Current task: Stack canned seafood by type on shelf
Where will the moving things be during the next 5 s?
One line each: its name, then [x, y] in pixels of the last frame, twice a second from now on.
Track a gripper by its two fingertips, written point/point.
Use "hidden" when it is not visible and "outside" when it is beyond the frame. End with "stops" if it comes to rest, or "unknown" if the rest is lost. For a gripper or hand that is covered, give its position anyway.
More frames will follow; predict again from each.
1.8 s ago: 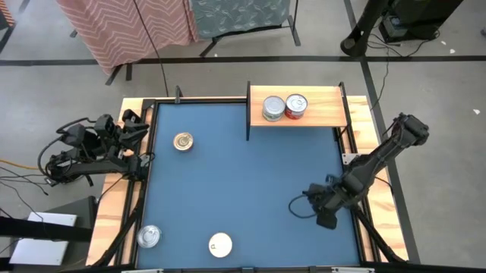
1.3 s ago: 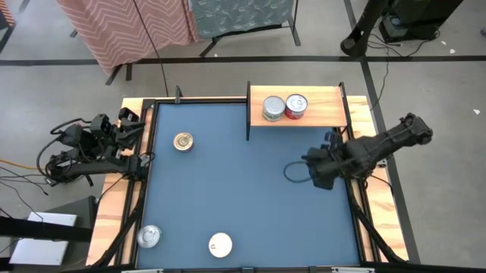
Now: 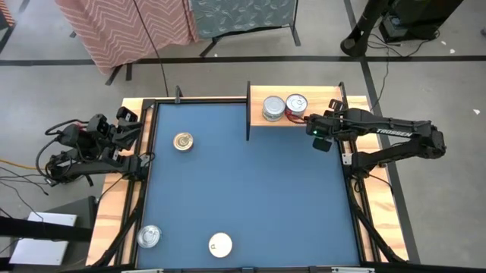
robot's left gripper: [142, 125]/[141, 130] [142, 124]/[141, 129] [142, 124]/[141, 129] [142, 124]/[141, 129] [142, 124]/[141, 129] [142, 124]/[141, 129] [142, 123]/[141, 129] [143, 124]/[142, 129] [140, 119]/[139, 124] [101, 108]/[101, 113] [122, 138]/[120, 142]
robot's right gripper: [321, 125]/[324, 118] [320, 119]/[323, 113] [316, 118]/[319, 111] [313, 117]/[316, 110] [310, 120]/[314, 112] [310, 125]/[317, 113] [309, 122]/[316, 110] [308, 116]/[315, 105] [297, 119]/[303, 111] [326, 109]/[327, 108] [349, 125]/[349, 125]

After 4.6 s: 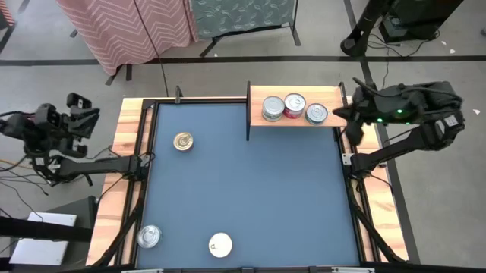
robot's left gripper: [101, 110]/[101, 115] [121, 144]/[119, 147] [107, 138]/[105, 140] [116, 139]/[115, 142] [130, 155]/[128, 157] [160, 179]/[158, 180] [169, 194]/[169, 194] [162, 220]/[162, 220] [157, 236]/[157, 236] [148, 251]/[148, 251] [154, 245]/[154, 245]
robot's right gripper: [333, 113]/[333, 113] [348, 130]/[348, 130] [326, 149]/[326, 149] [291, 169]/[291, 169] [287, 182]/[287, 182] [288, 182]/[288, 182] [287, 183]/[287, 183] [286, 184]/[286, 184] [286, 186]/[286, 186] [287, 189]/[287, 188] [290, 192]/[290, 192]

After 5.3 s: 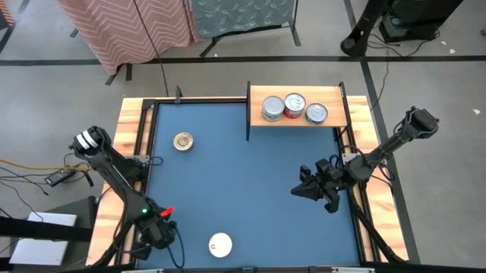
teal can with silver lid: hidden [151, 237] [160, 237] [183, 231] [202, 215] [213, 208] [217, 205] stops
robot's left gripper: [152, 244]/[152, 244] [163, 241]/[163, 241] [168, 238]/[168, 238] [181, 227]/[181, 227] [188, 220]/[188, 221] [196, 213]/[194, 222] [210, 199]/[207, 211] [217, 187]/[214, 200] [220, 195]/[218, 207] [217, 198]/[215, 209] [220, 201]/[219, 212]

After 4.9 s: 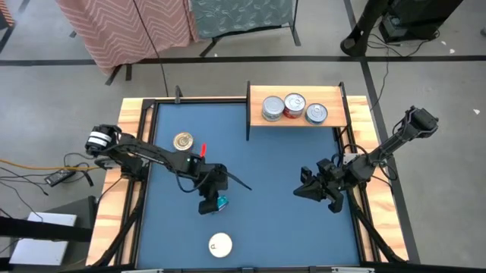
teal can with silver lid: [218, 204] [219, 204] [219, 204] [220, 205] [224, 199] [247, 161] [268, 140] [285, 131] [301, 123] [304, 129] [302, 138]
robot's left gripper: [220, 200]/[219, 211] [222, 202]/[221, 213] [223, 203]/[222, 209] [223, 203]/[223, 209] [228, 197]/[227, 203] [250, 160]/[249, 167] [265, 122]/[266, 131] [288, 120]/[287, 129] [303, 116]/[301, 124] [305, 115]/[304, 123] [300, 134]/[298, 143]
robot's right gripper: [294, 193]/[294, 193] [297, 191]/[297, 191] [300, 189]/[299, 189] [299, 189]/[299, 189] [302, 185]/[302, 185] [311, 177]/[311, 177] [321, 170]/[321, 170] [326, 176]/[326, 176] [327, 182]/[327, 182] [324, 176]/[324, 176] [329, 152]/[329, 152]

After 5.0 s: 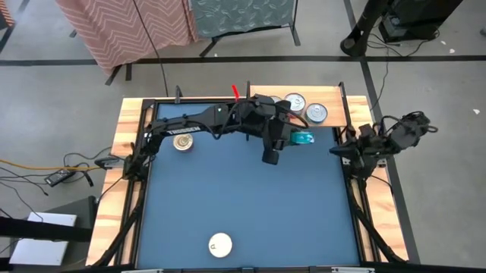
teal can with silver lid: [302, 138] [303, 151] [303, 152] [306, 151] [309, 149] [311, 147] [310, 145] [310, 143] [311, 139] [319, 131] [326, 123]
robot's left gripper: [300, 134]/[298, 143] [301, 150]/[299, 159] [301, 149]/[299, 158] [303, 147]/[301, 156] [307, 144]/[305, 153] [310, 146]/[308, 155] [310, 146]/[308, 155] [309, 142]/[307, 152] [305, 135]/[303, 145] [297, 124]/[295, 134] [279, 108]/[278, 119]
robot's right gripper: [329, 152]/[329, 152] [321, 152]/[321, 151] [323, 159]/[321, 149] [322, 160]/[319, 143] [317, 161]/[314, 143] [310, 158]/[309, 142] [307, 156]/[306, 144] [306, 153]/[306, 145] [308, 150]/[307, 142] [314, 146]/[315, 138] [325, 129]/[327, 122]

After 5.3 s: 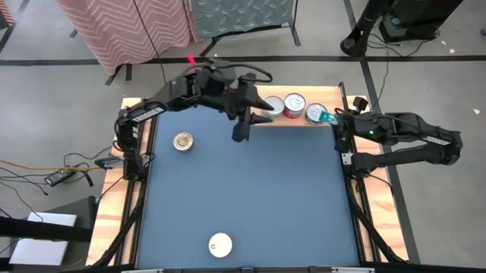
teal can with silver lid: [331, 118] [325, 114] [324, 112] [323, 111] [319, 111] stops
robot's left gripper: [272, 110]/[271, 121] [268, 116]/[266, 126] [260, 115]/[258, 127] [255, 117]/[253, 128] stops
robot's right gripper: [328, 123]/[331, 116] [324, 116]/[327, 109] [323, 113]/[324, 106] [322, 106]/[324, 99] [318, 108]/[320, 101] [320, 111]/[322, 102] [319, 115]/[321, 105] [318, 121]/[321, 107] [318, 120]/[324, 104] [319, 118]/[326, 102] [311, 119]/[317, 106]

